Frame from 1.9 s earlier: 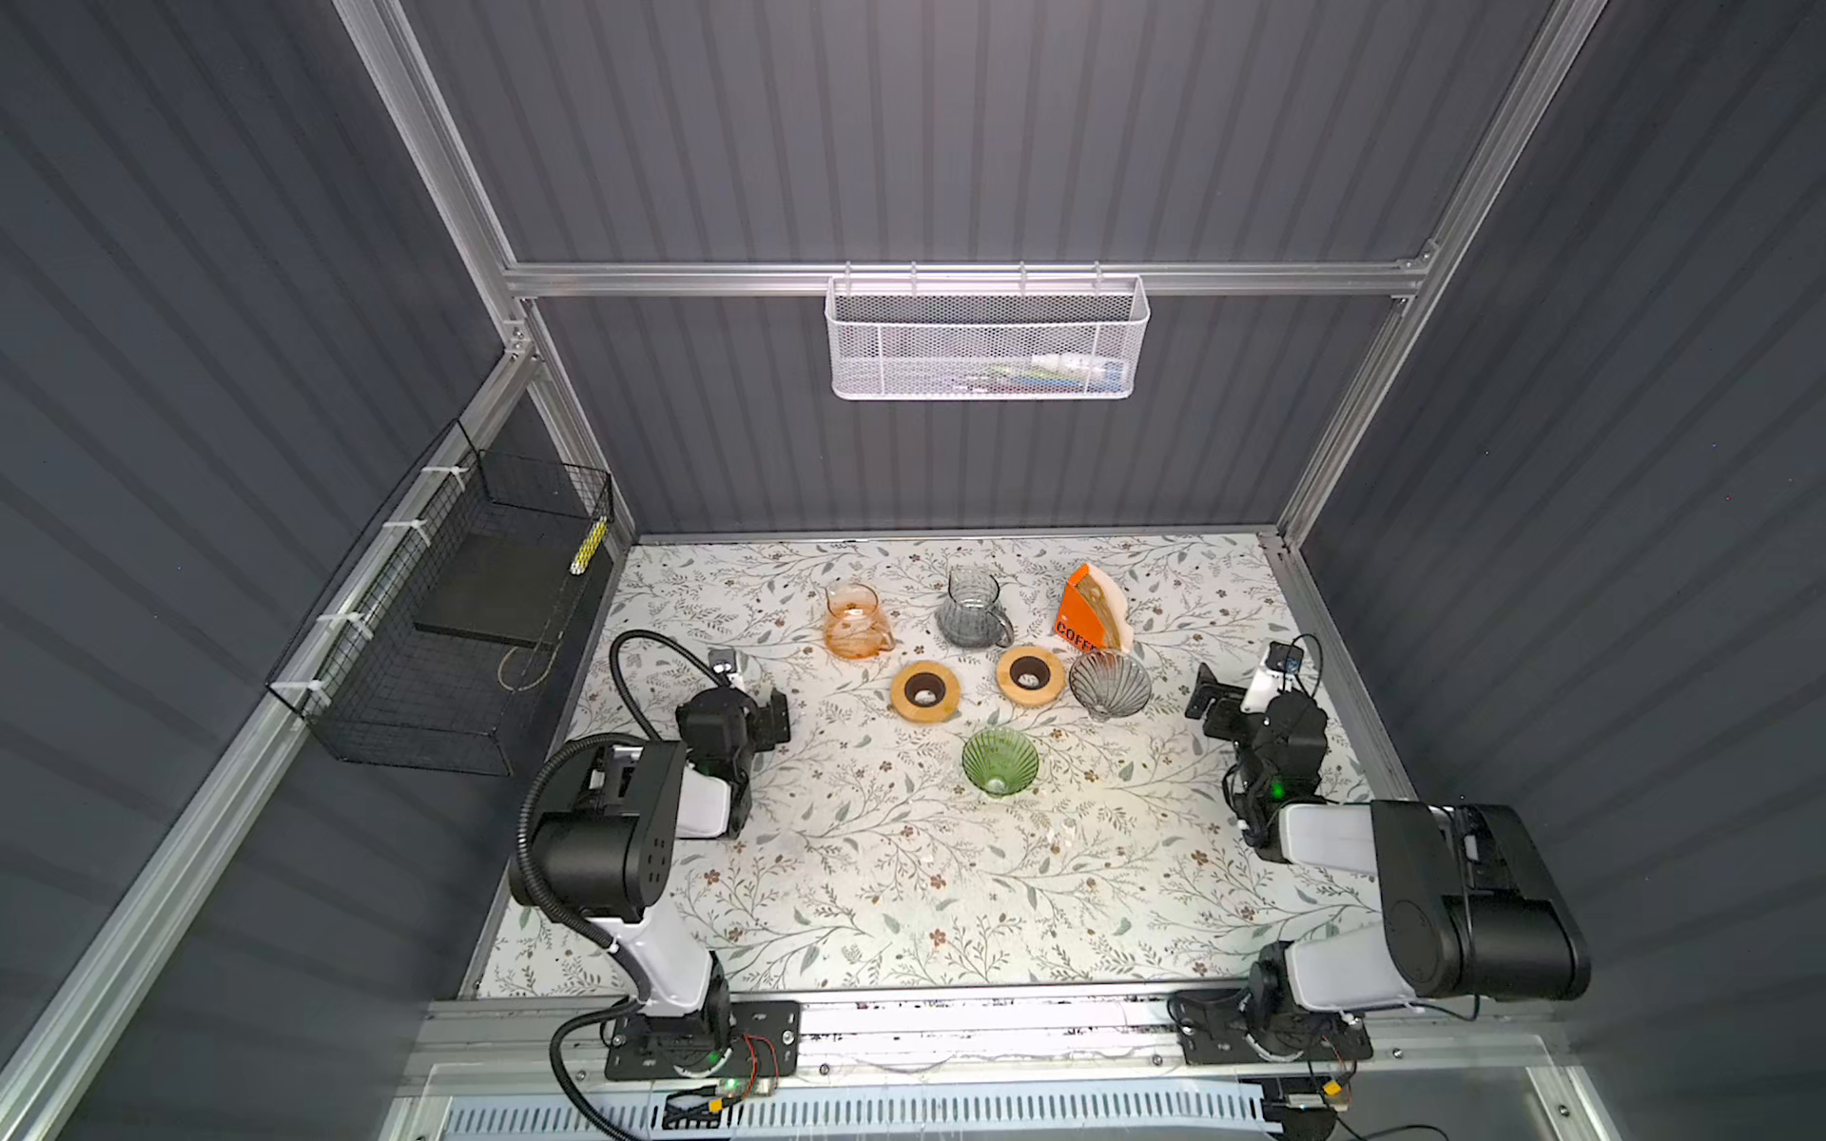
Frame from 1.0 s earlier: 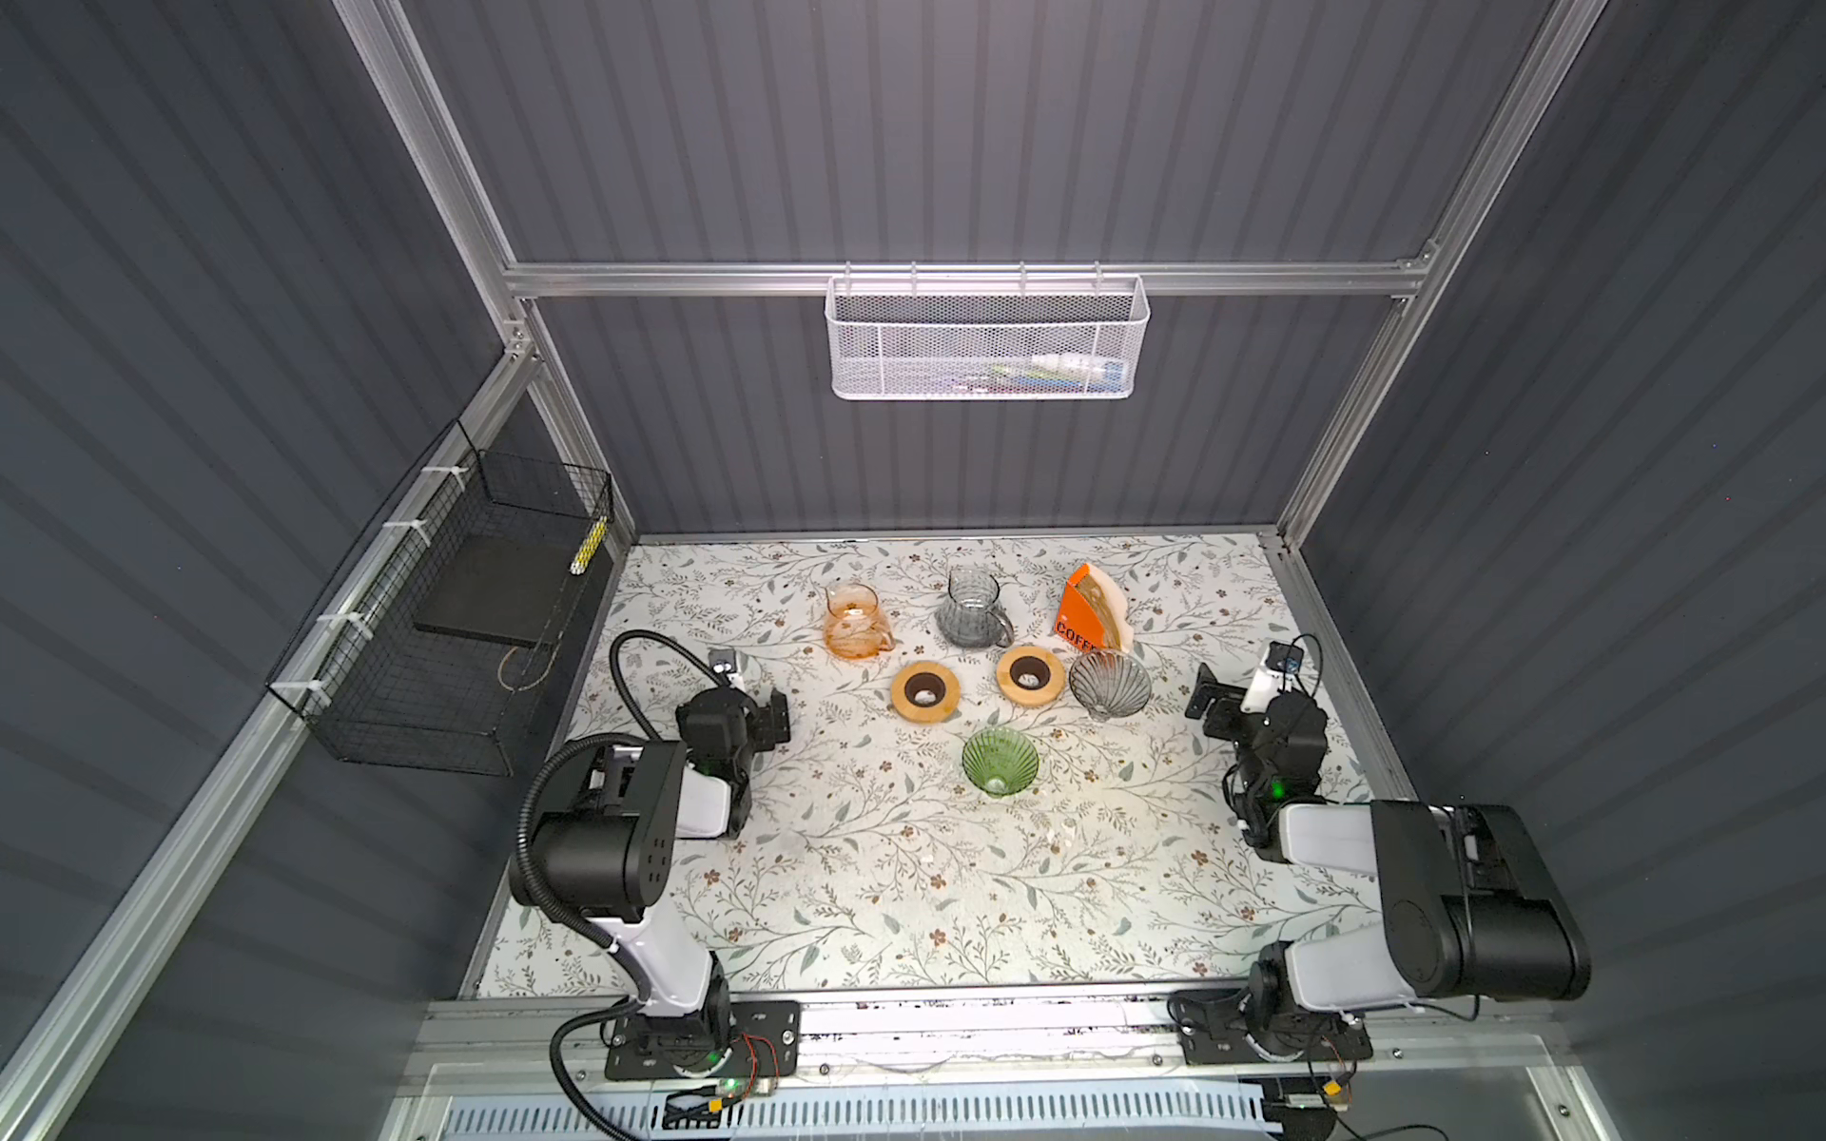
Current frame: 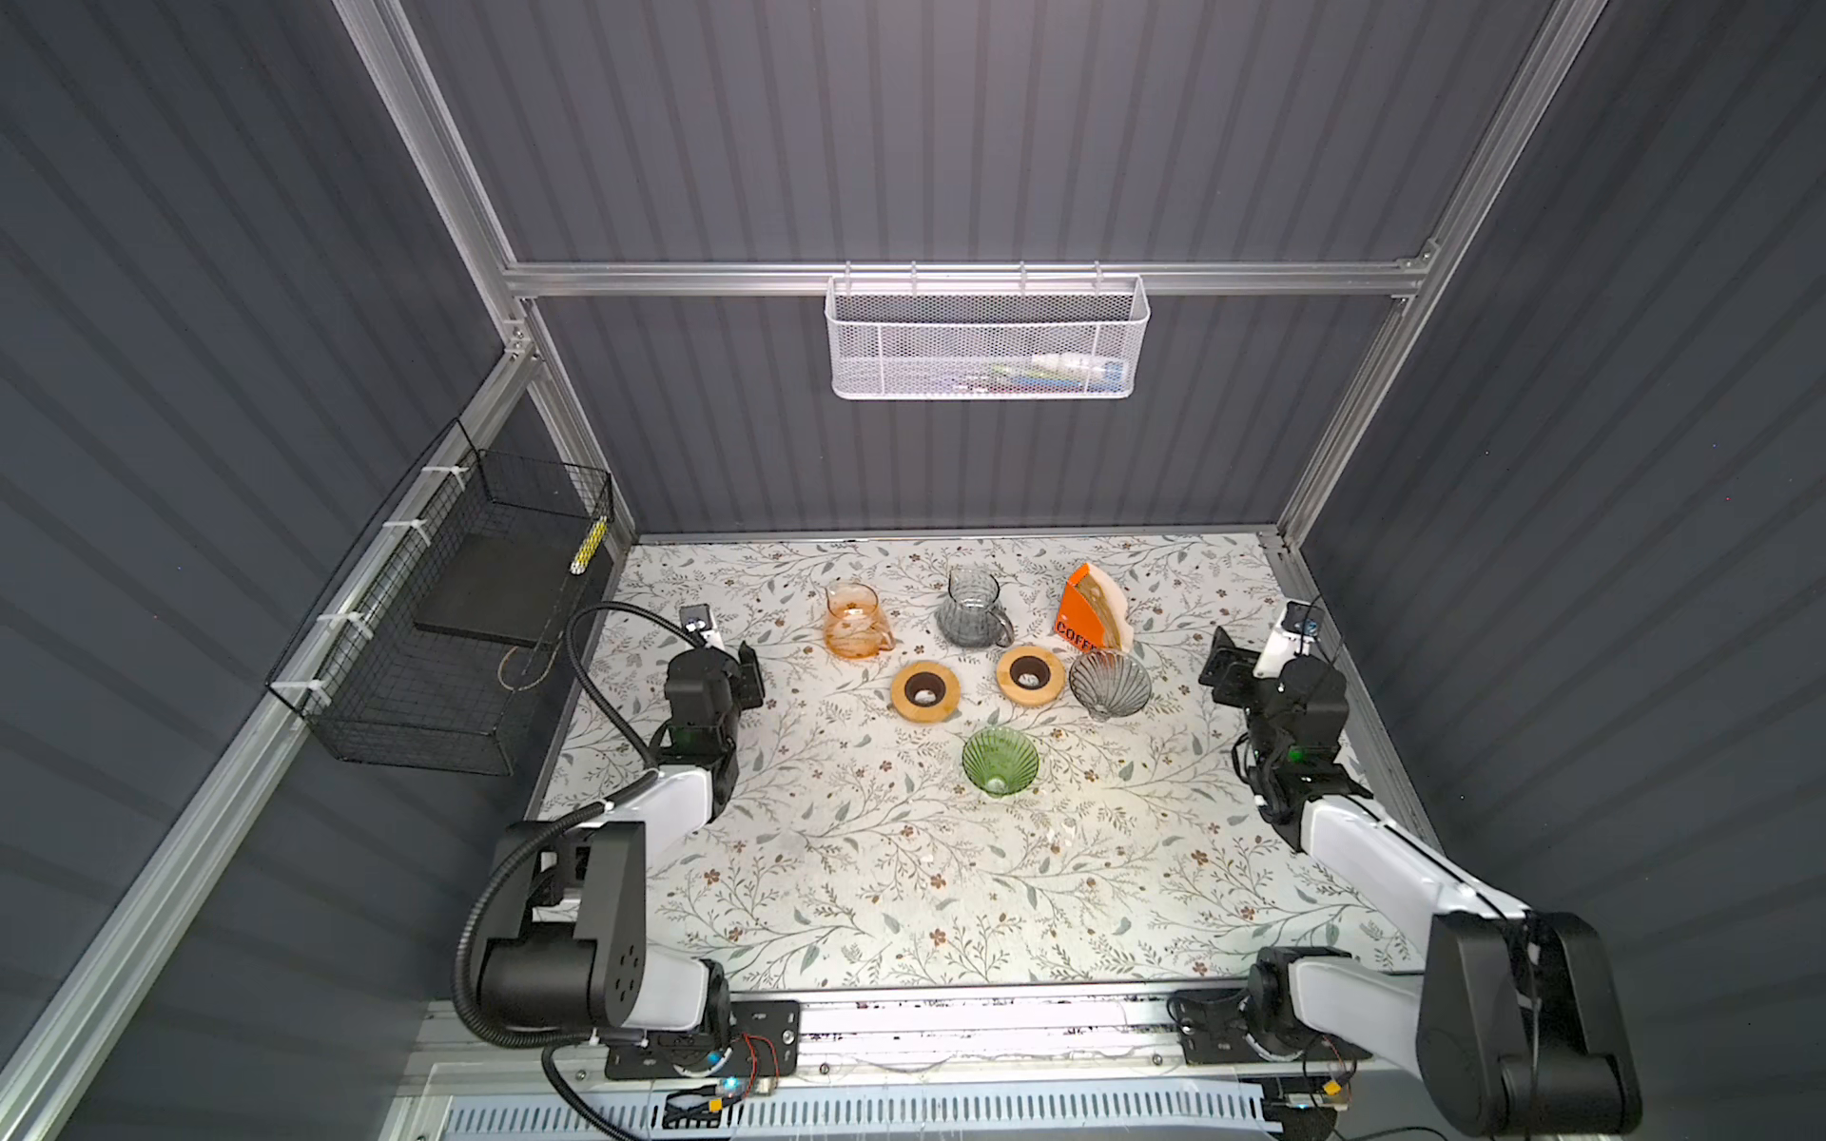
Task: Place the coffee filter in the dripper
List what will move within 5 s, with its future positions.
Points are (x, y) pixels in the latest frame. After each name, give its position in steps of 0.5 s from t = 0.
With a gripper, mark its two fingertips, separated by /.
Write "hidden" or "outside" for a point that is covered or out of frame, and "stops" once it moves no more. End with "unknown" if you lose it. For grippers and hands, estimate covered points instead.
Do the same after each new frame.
robot's left gripper: (698, 657)/(742, 649) (779, 611)/(816, 607) (794, 643)/(829, 638) stops
robot's right gripper: (1216, 634)/(1278, 646) (1158, 620)/(1210, 621) (1062, 634)/(1102, 624) (1012, 638)/(1037, 630) (998, 639)/(1022, 631) (994, 632)/(1018, 623) stops

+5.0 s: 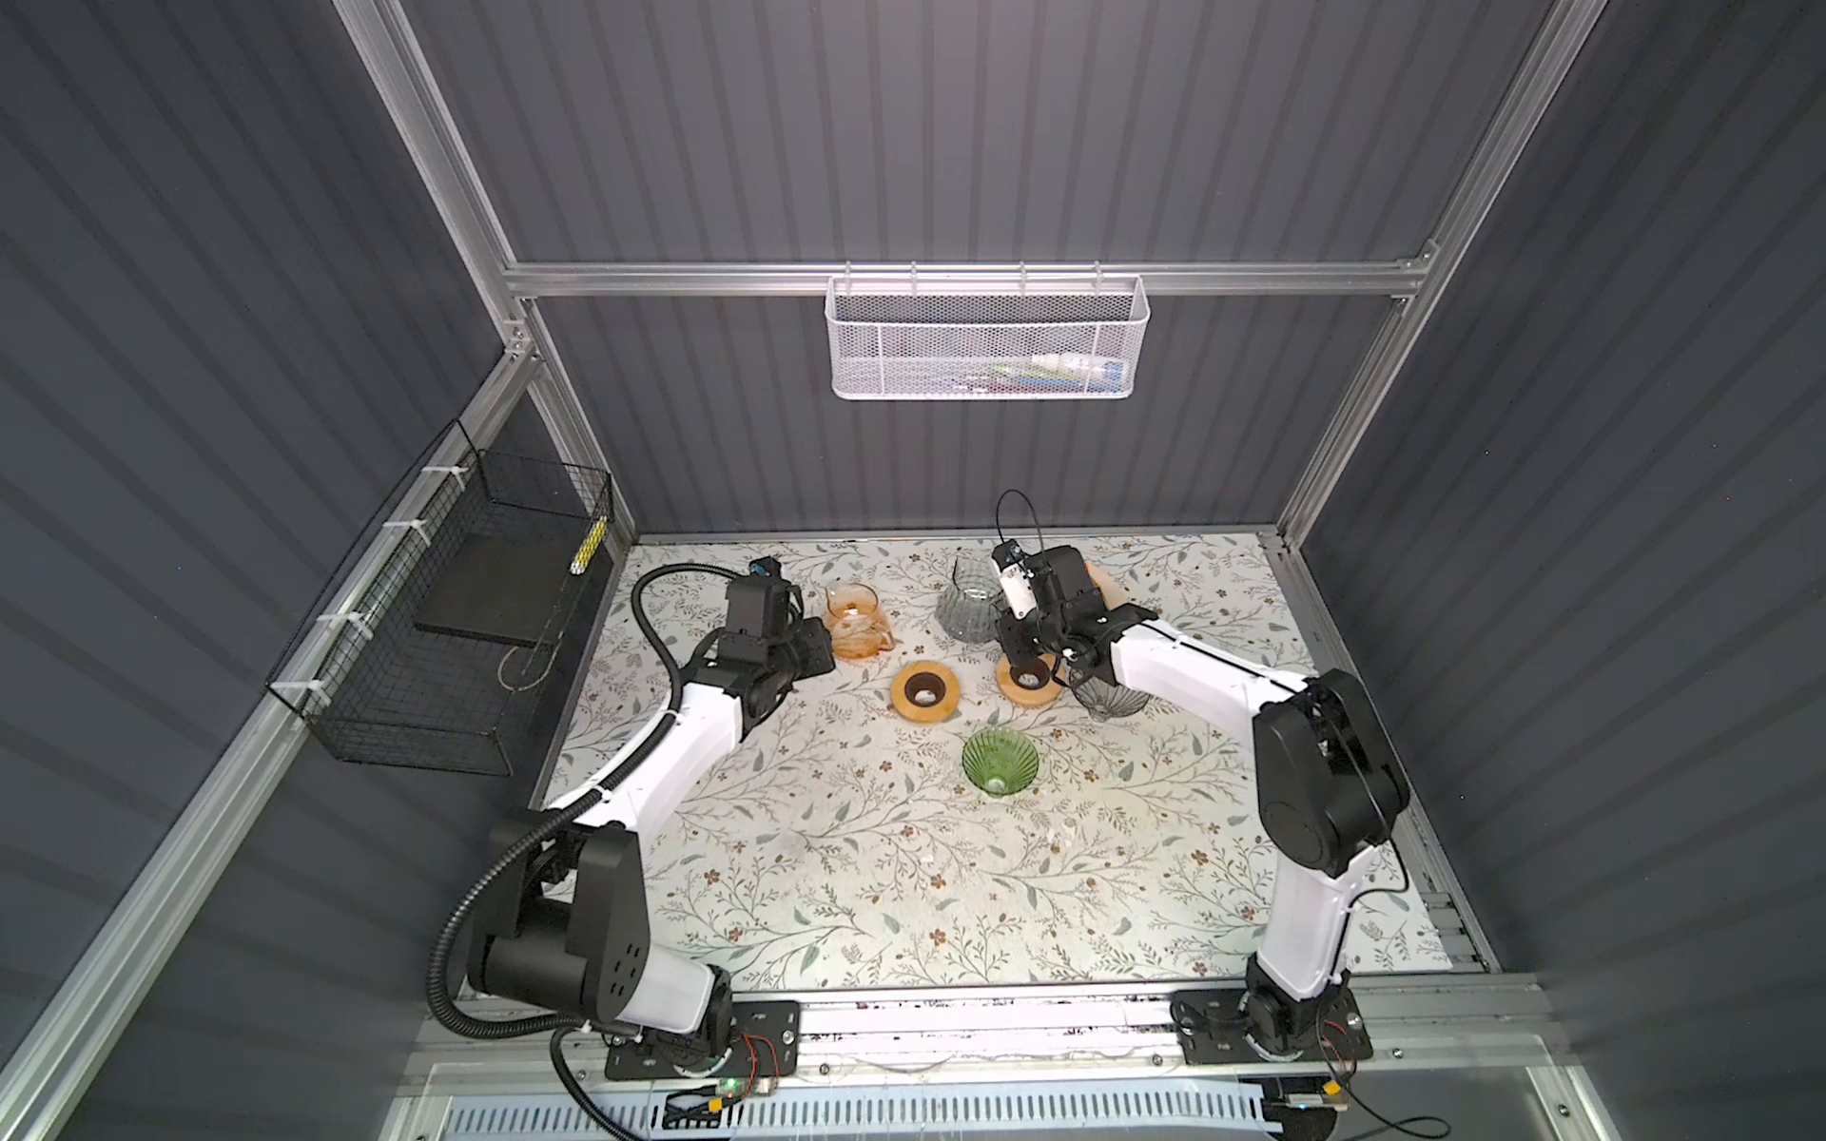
grey glass pitcher: (973, 599) (962, 610) (926, 670) (893, 742) (885, 811) (891, 859) (891, 879) (888, 884) stops
robot's left gripper: (803, 640)/(826, 634) (798, 644)/(822, 638) (786, 649)/(812, 642) (780, 681)/(807, 674) stops
robot's right gripper: (1000, 625)/(1007, 621) (992, 634)/(1000, 630) (977, 688)/(984, 683) (941, 762)/(947, 754) (934, 832)/(940, 822) (940, 876)/(945, 866) (936, 890)/(941, 880) (932, 897)/(936, 887) (929, 897)/(933, 887) (924, 893)/(929, 883) (927, 890)/(935, 871)

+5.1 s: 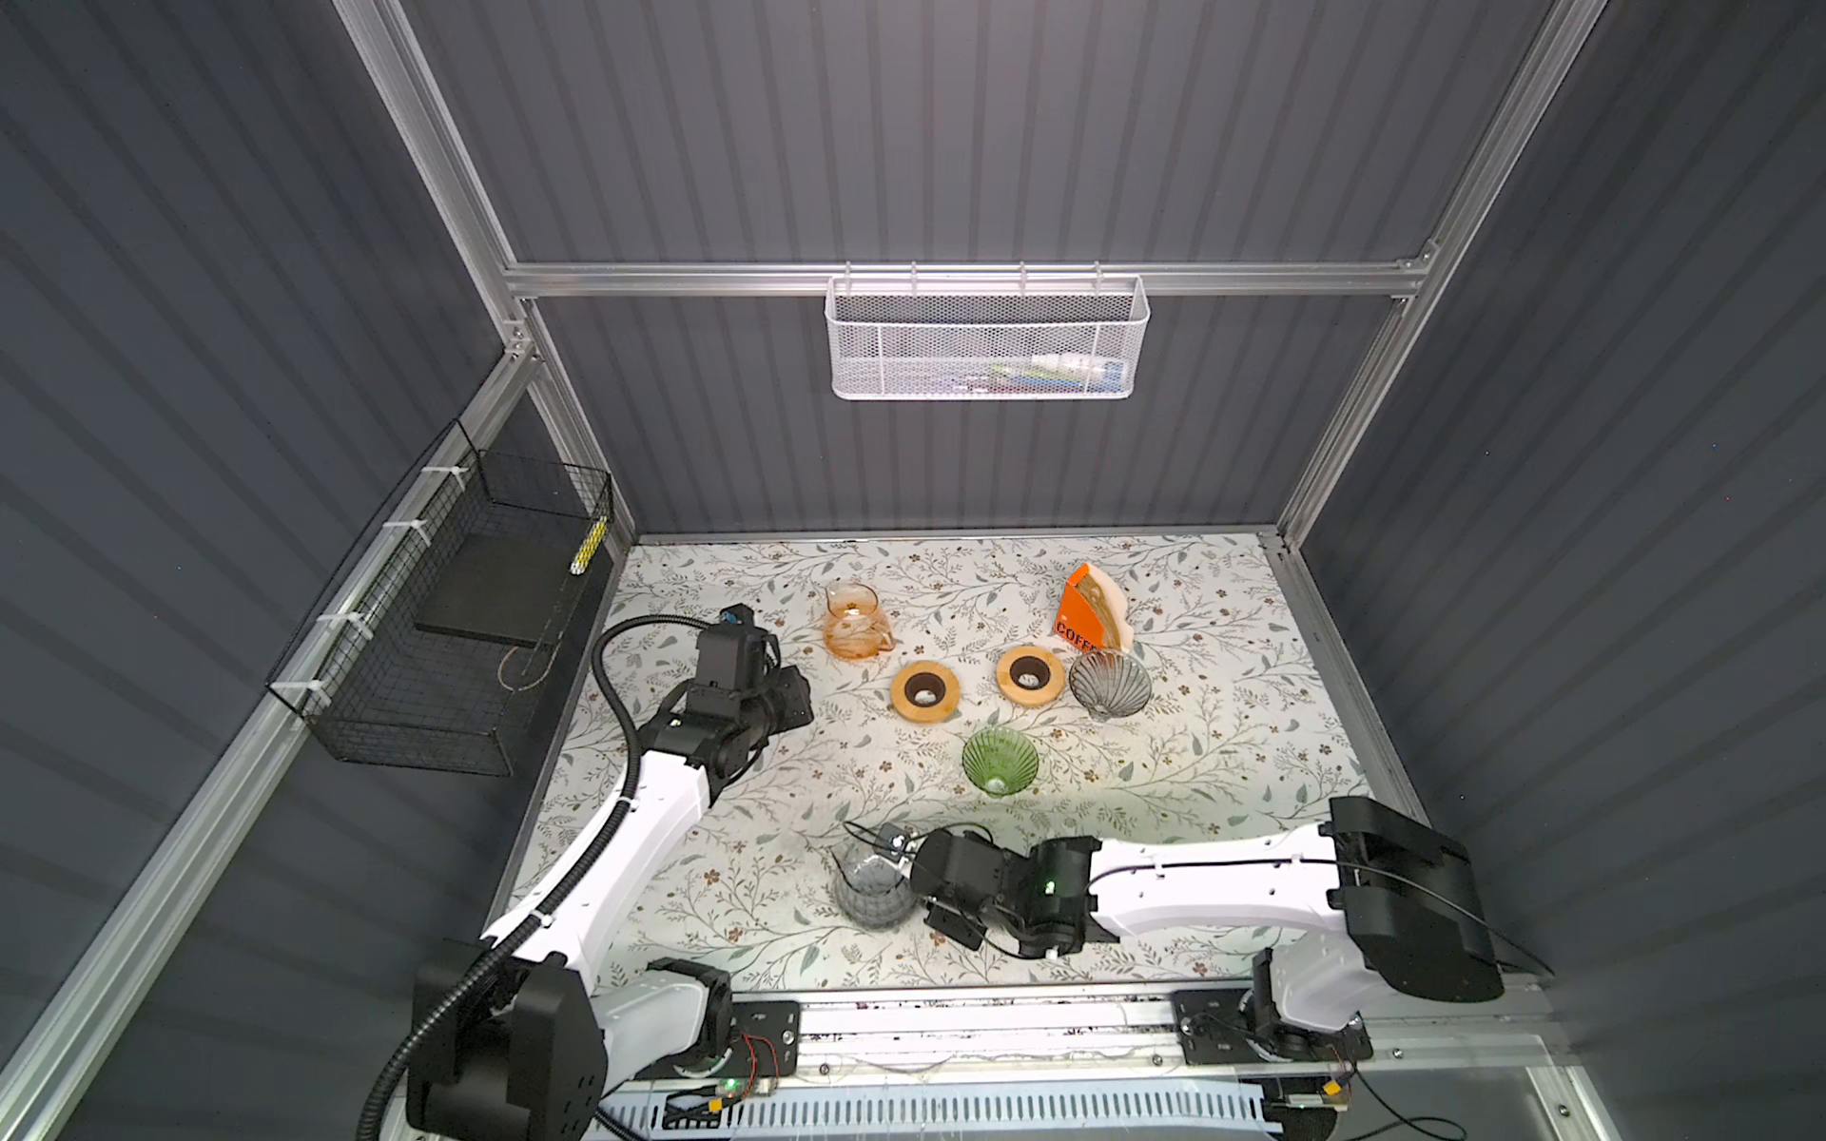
robot's left gripper: (779, 692)/(806, 684) (779, 692)/(806, 684) (784, 693)/(811, 685) (809, 691)/(834, 684) (867, 690)/(892, 687) (892, 685)/(920, 683) stops
robot's right gripper: (927, 889)/(938, 866) (931, 878)/(943, 852) (930, 868)/(945, 840) (948, 803)/(970, 780) (993, 745)/(1019, 728) (997, 734)/(1025, 719) stops

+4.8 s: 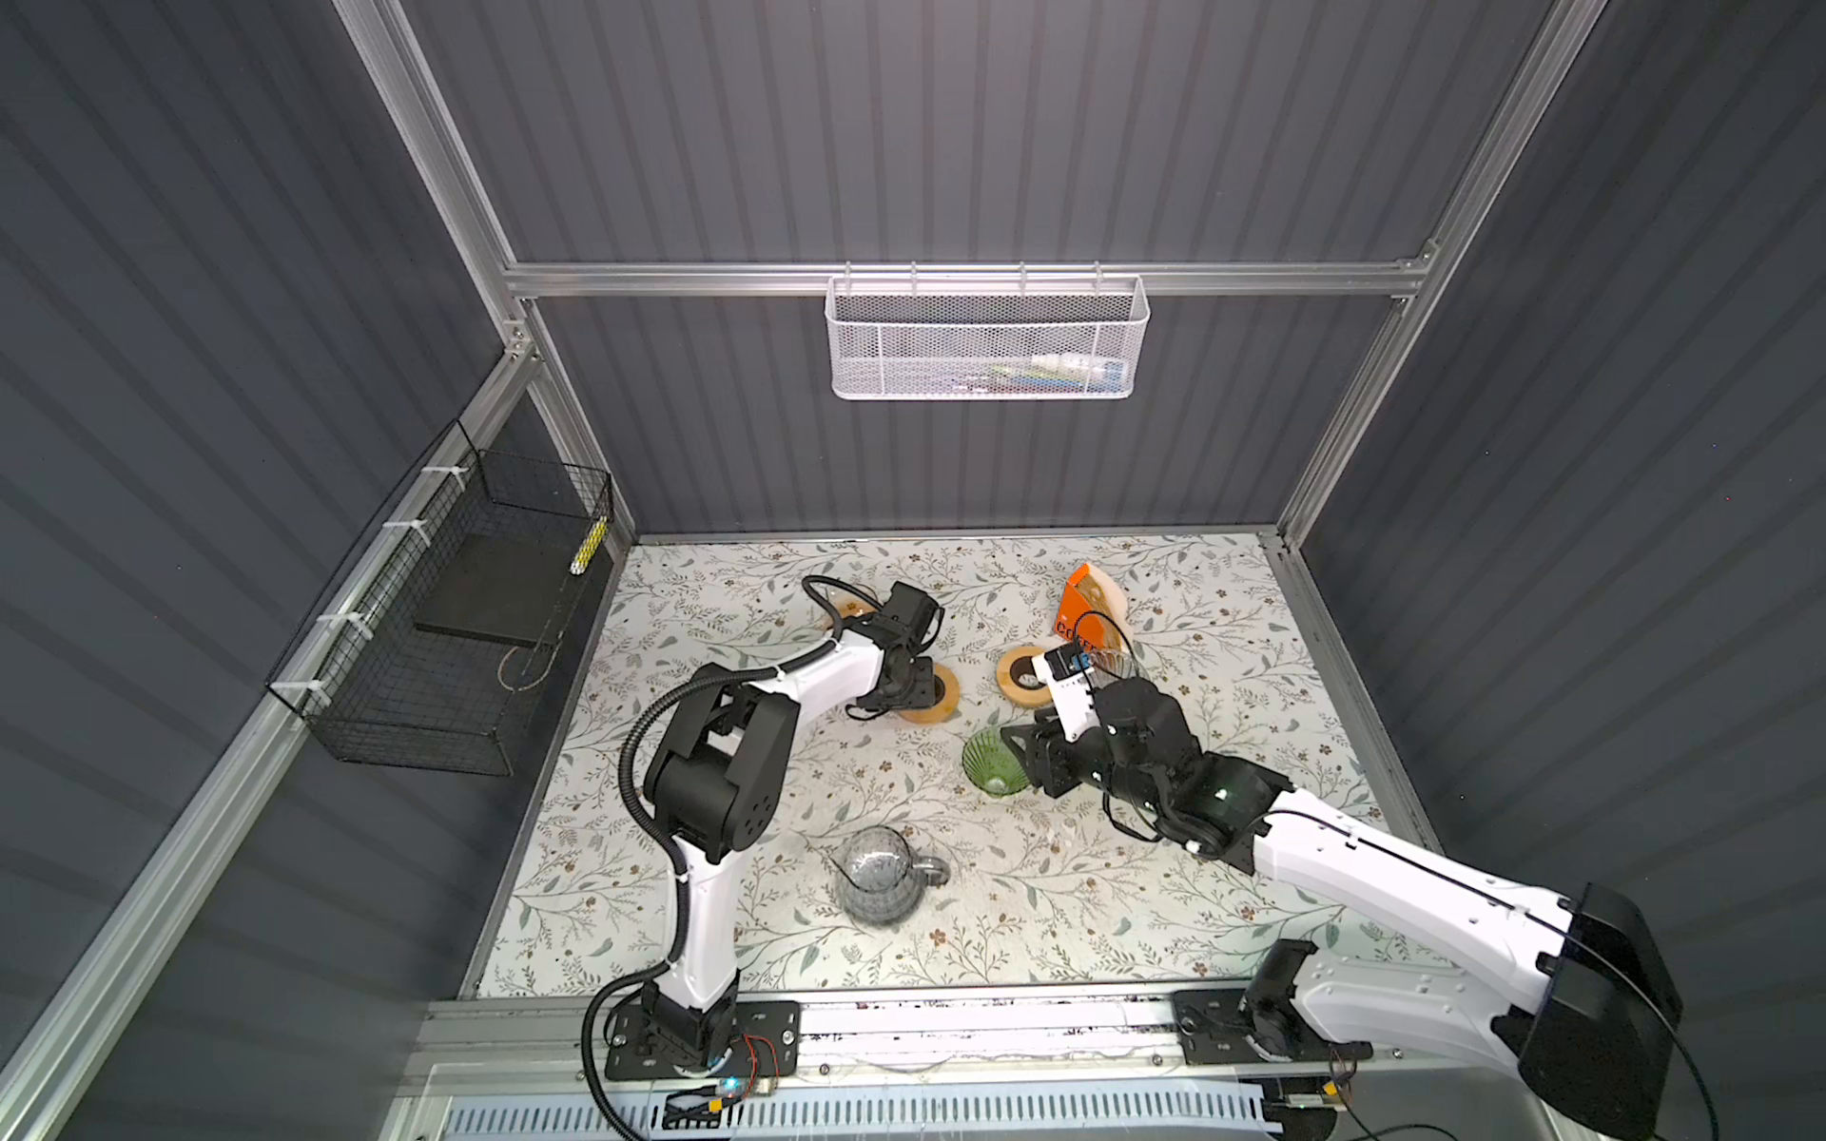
wooden ring holder: (924, 690) (929, 692) (930, 693) (924, 693) (908, 701) (889, 713) (870, 725) (859, 742) (851, 766) (854, 801) (861, 826)
robot's left gripper: (893, 694)/(922, 692) (896, 691)/(922, 689) (899, 691)/(918, 690) (893, 693)/(912, 691) (880, 686)/(900, 684) (851, 703)/(873, 701) (828, 725)/(850, 723) (821, 731)/(843, 731) (810, 762)/(833, 762) (817, 796)/(840, 797) (825, 822)/(848, 823)
robot's right gripper: (1003, 732)/(1033, 717) (1003, 732)/(1033, 717) (1002, 733)/(1032, 718) (1002, 735)/(1031, 719) (1008, 731)/(1037, 716) (1011, 730)/(1042, 713) (997, 731)/(1026, 714) (1000, 723)/(1030, 709) (1005, 717)/(1036, 702) (984, 705)/(1014, 689) (971, 700)/(1001, 685)

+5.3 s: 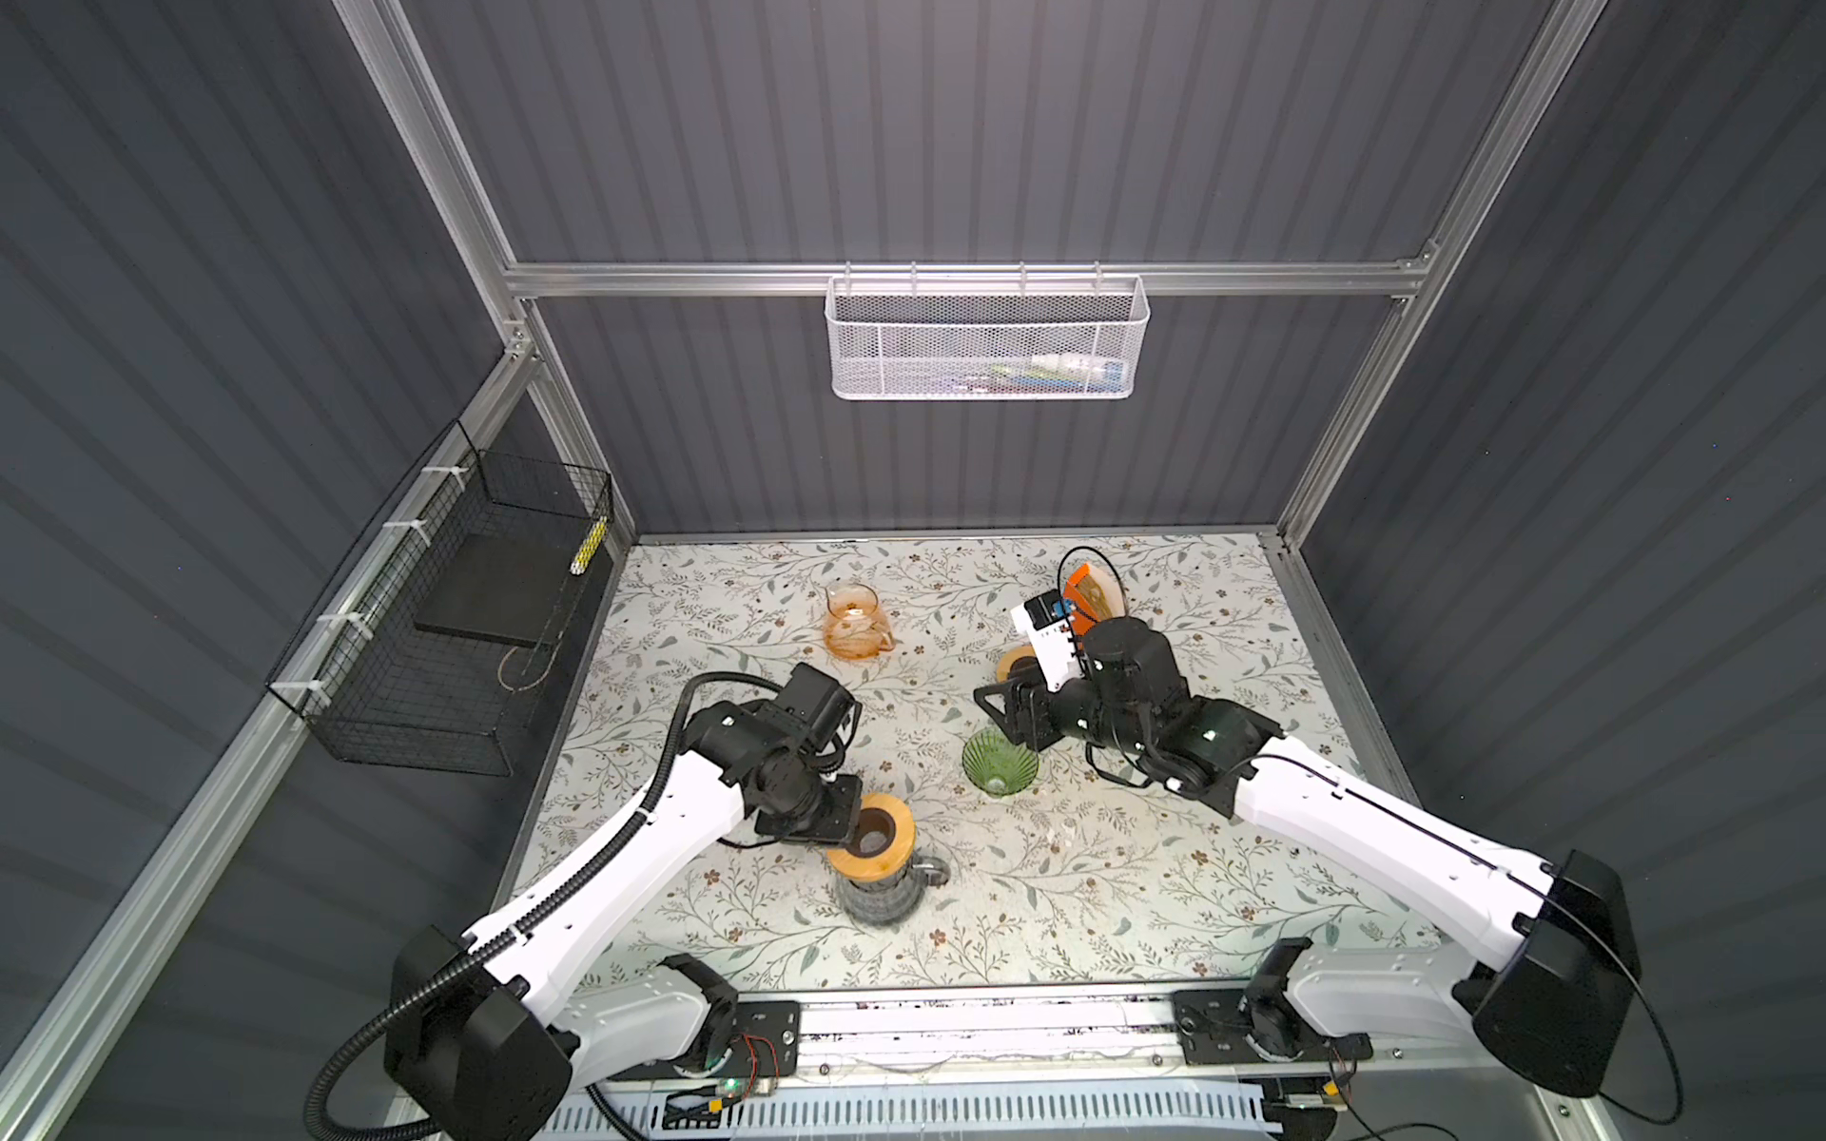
robot's left gripper: (836, 830)/(858, 831) (839, 841)/(861, 842) (838, 843)/(860, 845) (842, 844)/(864, 847) (841, 843)/(863, 846) (842, 843)/(864, 846) (842, 844)/(867, 848) (842, 842)/(867, 845) (838, 837)/(863, 840) (829, 827)/(855, 831) (846, 776)/(874, 781)

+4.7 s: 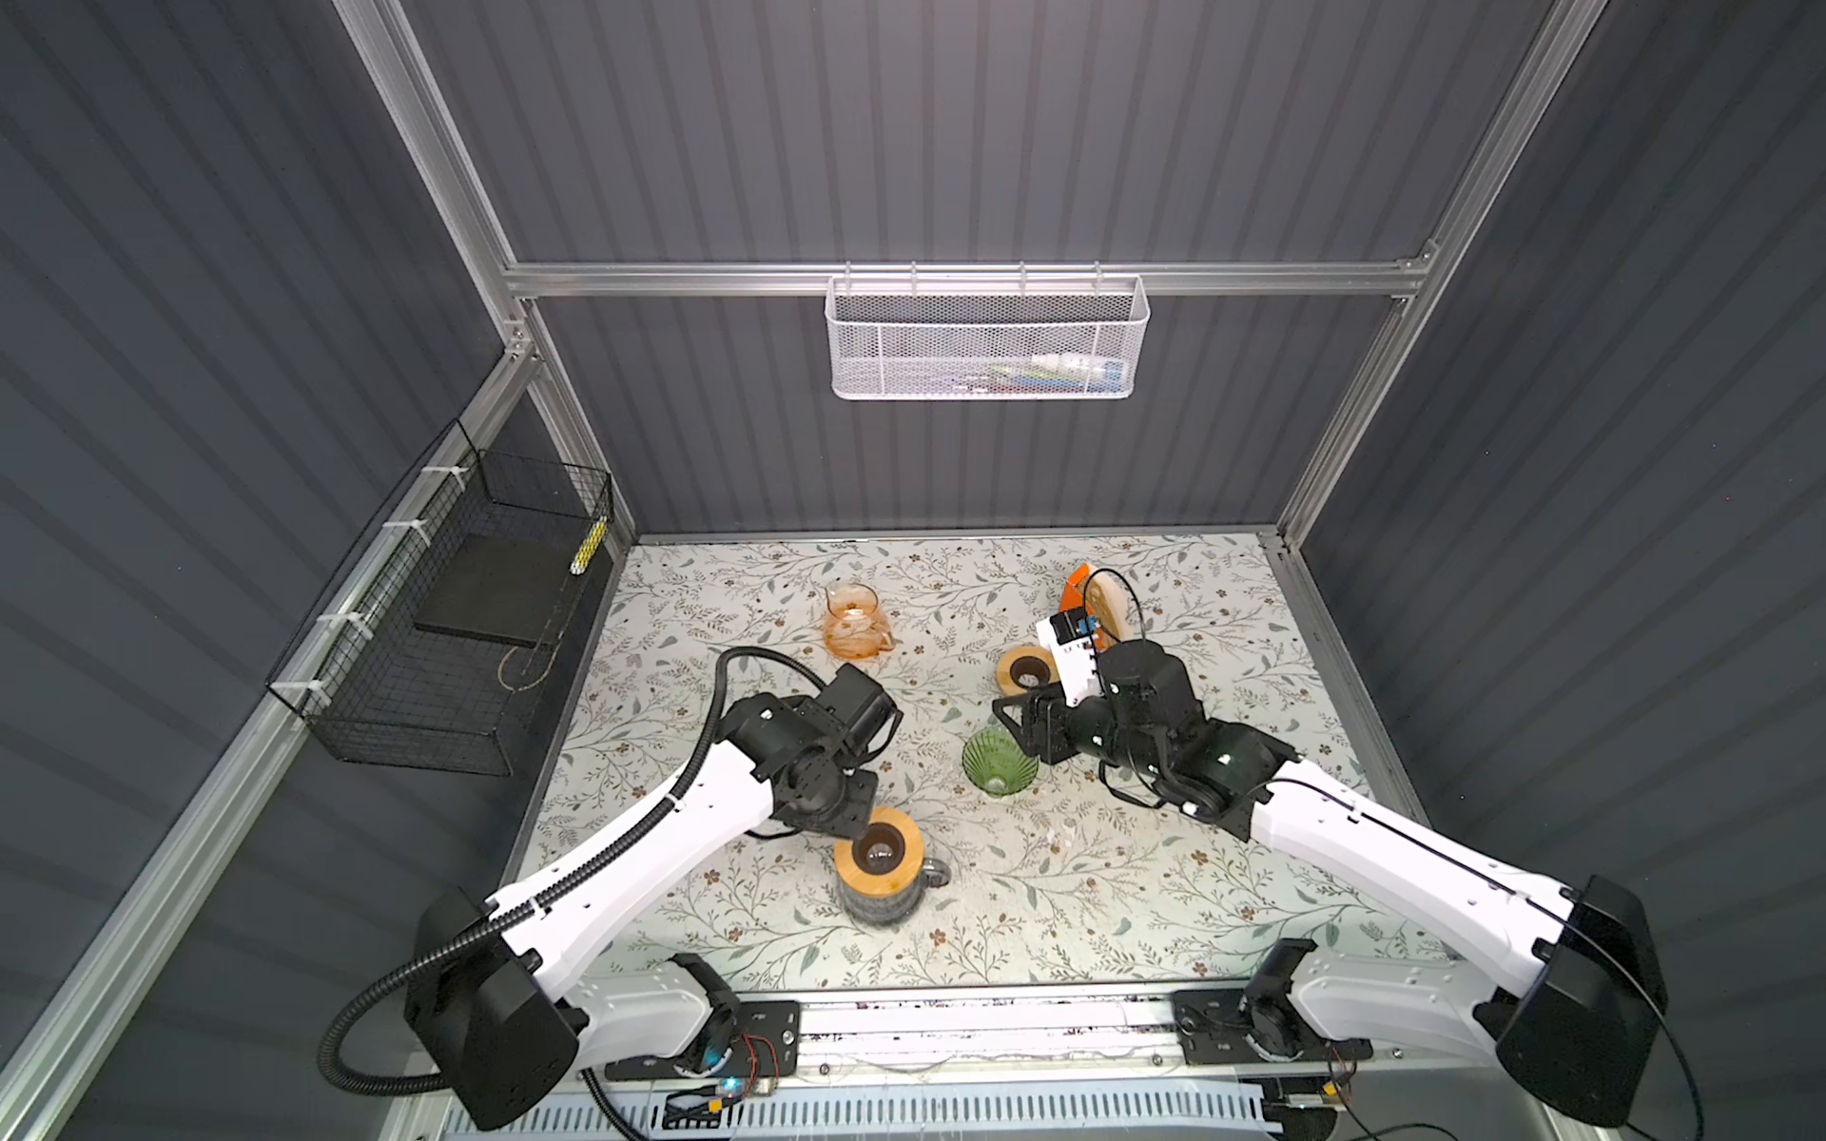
robot's left gripper: (831, 811)/(856, 816) (864, 746)/(892, 750) (879, 693)/(907, 693) (909, 671)/(934, 668) (918, 655)/(941, 652) (914, 662)/(937, 658) (911, 666)/(934, 661) (905, 667)/(929, 663) (904, 667)/(927, 663) (901, 664)/(925, 661) (880, 674)/(905, 670)
robot's right gripper: (995, 706)/(1025, 695) (999, 702)/(1031, 692) (1025, 699)/(1059, 692) (1087, 686)/(1123, 690) (1141, 693)/(1178, 705) (1133, 703)/(1165, 717) (1129, 704)/(1157, 716) (1126, 697)/(1148, 708) (1125, 698)/(1137, 703) (1127, 695)/(1129, 696) (1128, 686)/(1130, 687)

